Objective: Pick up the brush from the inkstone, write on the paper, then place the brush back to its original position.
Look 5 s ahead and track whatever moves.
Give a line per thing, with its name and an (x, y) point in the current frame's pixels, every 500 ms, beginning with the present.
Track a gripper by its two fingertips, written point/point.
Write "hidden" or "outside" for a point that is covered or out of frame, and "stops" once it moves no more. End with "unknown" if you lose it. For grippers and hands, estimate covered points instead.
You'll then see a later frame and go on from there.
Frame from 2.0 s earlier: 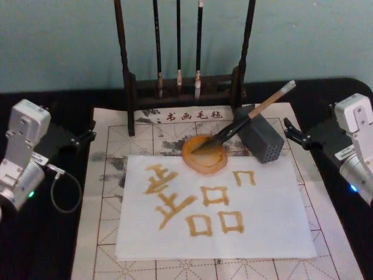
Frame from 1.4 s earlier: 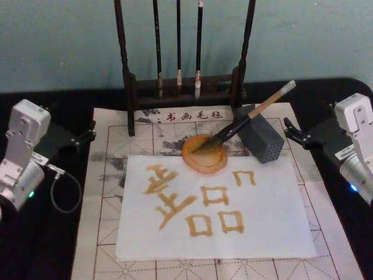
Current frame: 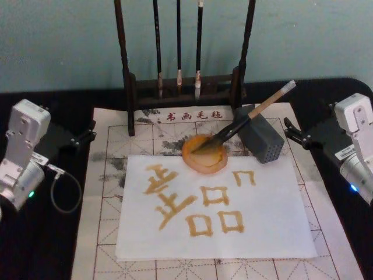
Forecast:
robot's right gripper: (287, 119)/(321, 100) (287, 119)/(321, 100) (288, 119)/(322, 102) (284, 114)/(313, 111) (275, 100)/(298, 110) (262, 94)/(282, 108) (258, 90)/(275, 107) (257, 88)/(273, 107) (258, 90)/(272, 106) (262, 94)/(269, 102) (264, 96)/(268, 100)

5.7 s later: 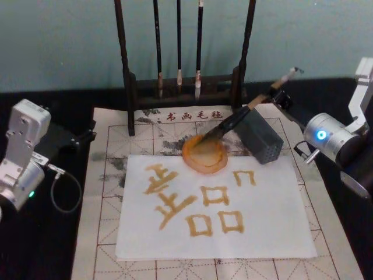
large calligraphy brush with wooden handle: (245, 110) (247, 95) (249, 95) (252, 106) (250, 121) (248, 131) (254, 135) (262, 134) (270, 132) (278, 131) (278, 132)
robot's right gripper: (265, 87)/(268, 91) (266, 70)/(270, 72) (264, 70)/(268, 70) (265, 86)/(269, 84) (259, 104)/(264, 100) (256, 116)/(261, 112) (262, 121)/(267, 116) (274, 112)/(279, 107) (292, 92)/(297, 89) (294, 100)/(299, 97) (284, 113)/(289, 109)

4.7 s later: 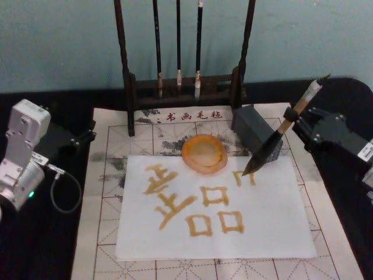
large calligraphy brush with wooden handle: (281, 130) (276, 133) (273, 133) (273, 133) (273, 134) (274, 135) (278, 136) (282, 136) (286, 134) (288, 114) (281, 87)
robot's right gripper: (289, 109)/(294, 105) (281, 113)/(286, 109) (278, 113)/(283, 109) (277, 113)/(282, 109) (276, 114)/(281, 110) (278, 116)/(283, 112) (282, 116)/(287, 112) (287, 118)/(292, 114) (291, 116)/(296, 112) (298, 97)/(303, 94) (300, 57)/(305, 57)

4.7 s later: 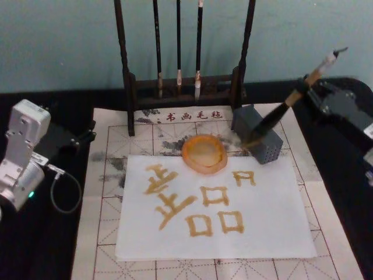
large calligraphy brush with wooden handle: (289, 101) (276, 77) (259, 83) (250, 103) (248, 111) (247, 115) (245, 117) stops
robot's right gripper: (301, 80)/(306, 77) (296, 53)/(300, 54) (276, 62)/(280, 65) (267, 81)/(271, 84) (268, 88)/(272, 92) (267, 92)/(270, 96) (266, 94)/(269, 98) (265, 93)/(270, 98) (261, 88)/(273, 102) (258, 85)/(276, 106) (261, 85)/(278, 106)

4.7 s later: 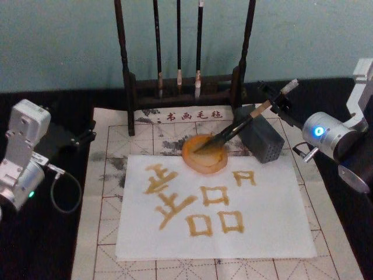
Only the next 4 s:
robot's right gripper: (258, 85)/(276, 106) (267, 87)/(284, 107) (274, 103)/(296, 111) (261, 131)/(288, 121) (256, 143)/(283, 127) stops

